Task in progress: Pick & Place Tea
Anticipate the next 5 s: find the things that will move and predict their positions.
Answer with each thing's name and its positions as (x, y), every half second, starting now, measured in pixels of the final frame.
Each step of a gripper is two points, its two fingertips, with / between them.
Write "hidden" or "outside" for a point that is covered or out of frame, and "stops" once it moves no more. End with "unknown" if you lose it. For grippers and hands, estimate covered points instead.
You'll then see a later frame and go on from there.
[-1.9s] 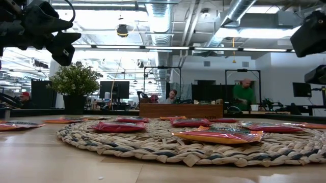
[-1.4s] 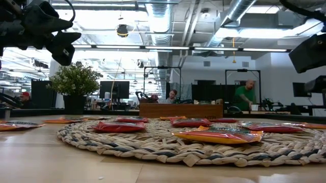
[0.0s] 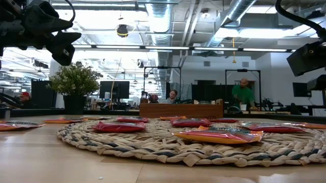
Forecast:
beige tea packet: hidden hidden hidden hidden hidden hidden hidden hidden (312, 74) (253, 70) (206, 71)
robot's right gripper: outside outside outside outside outside outside outside outside (307, 70)/(307, 70) (218, 52)/(218, 52) (202, 65)/(202, 65)

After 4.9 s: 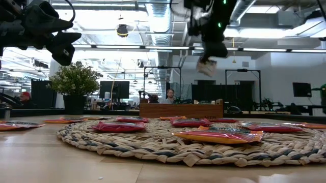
beige tea packet: (206, 67) (205, 87) (205, 95) (207, 96) (207, 97) (205, 100) (206, 107) stops
robot's left gripper: (80, 34)/(73, 25) (81, 36)/(74, 28) (82, 37)/(75, 28) (82, 37)/(75, 29) (82, 37)/(75, 29) (82, 36)/(75, 28) (82, 36)/(75, 28) (82, 36)/(75, 27) (82, 30)/(75, 22) outside (110, 36)/(108, 28)
robot's right gripper: (205, 60)/(205, 60) (200, 84)/(200, 84) (202, 87)/(202, 87) (204, 88)/(204, 88) (204, 89)/(204, 89) (201, 89)/(201, 89) (203, 91)/(202, 89) (210, 60)/(209, 59) (242, 66)/(242, 66) (255, 81)/(256, 81) (256, 70)/(257, 71)

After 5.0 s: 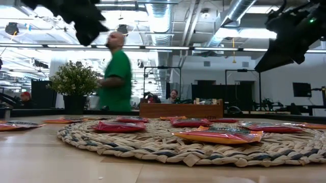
robot's left gripper: (110, 31)/(107, 23) (112, 61)/(112, 55) (104, 77)/(104, 71) (102, 99)/(103, 97) (115, 95)/(117, 93) (109, 95)/(111, 92) (107, 97)/(109, 93) (104, 101)/(101, 99) (101, 115)/(99, 114) (97, 122)/(95, 122) (100, 120)/(99, 119)
robot's right gripper: (255, 71)/(256, 72) (260, 57)/(260, 59) (257, 47)/(256, 51) (257, 44)/(256, 48) stops

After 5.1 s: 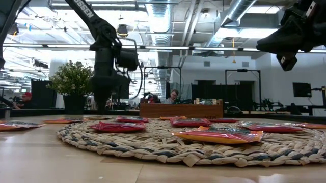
beige tea packet: (97, 118) (97, 117) (97, 117) (98, 116) (101, 112) (119, 88) (153, 63) (192, 48) (196, 49) (195, 51) (195, 52)
robot's left gripper: (102, 115)/(101, 114) (104, 114)/(103, 114) (98, 122)/(97, 122) (98, 122)/(98, 122) (102, 115)/(102, 115) (118, 80)/(118, 80) (159, 47)/(159, 47) (191, 40)/(191, 40) (195, 41)/(195, 41) stops
robot's right gripper: (257, 44)/(256, 48) (257, 45)/(256, 48) (257, 45)/(256, 48) (257, 45)/(256, 48) (257, 45)/(256, 48) (257, 45)/(256, 49) (248, 33)/(248, 36) (228, 27)/(228, 31) (208, 33)/(210, 41) (196, 37)/(199, 45) (197, 40)/(198, 44)

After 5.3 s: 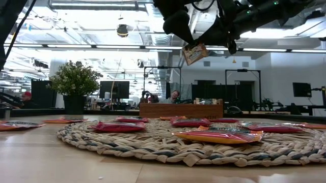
beige tea packet: (196, 53) (197, 52) (200, 60) (209, 80) (211, 82) (206, 82) (202, 90) (202, 96) (204, 98) (205, 101) (205, 102)
robot's left gripper: (194, 42)/(194, 42) (194, 42)/(194, 42) (189, 42)/(189, 44) (167, 63)/(168, 62) (179, 52)/(180, 50) (147, 42)/(149, 39) (120, 38)/(122, 34) (116, 36)/(118, 33) stops
robot's right gripper: (197, 41)/(198, 43) (198, 43)/(198, 43) (202, 50)/(202, 50) (211, 69)/(211, 69) (213, 71)/(213, 71) (209, 69)/(209, 69) (202, 83)/(202, 83) (205, 86)/(205, 86) (205, 87)/(205, 87) (205, 90)/(208, 92) (205, 79)/(208, 81)

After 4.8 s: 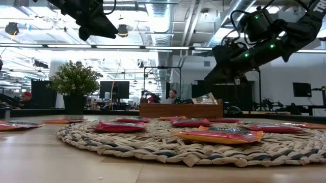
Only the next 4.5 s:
robot's left gripper: (116, 37)/(118, 33) (117, 37)/(118, 33) (116, 37)/(118, 34) (118, 42)/(120, 38) (120, 45)/(121, 42) (121, 47)/(122, 43) (121, 47)/(122, 43) (121, 47)/(122, 44) (123, 44)/(125, 40) (123, 43)/(125, 40)
robot's right gripper: (204, 80)/(207, 82) (200, 85)/(201, 85) (202, 88)/(202, 88) (206, 92)/(206, 92) (201, 87)/(201, 87) (205, 92)/(205, 92) (207, 95)/(207, 95) (208, 88)/(208, 88) (206, 90)/(206, 90) (209, 94)/(209, 94)

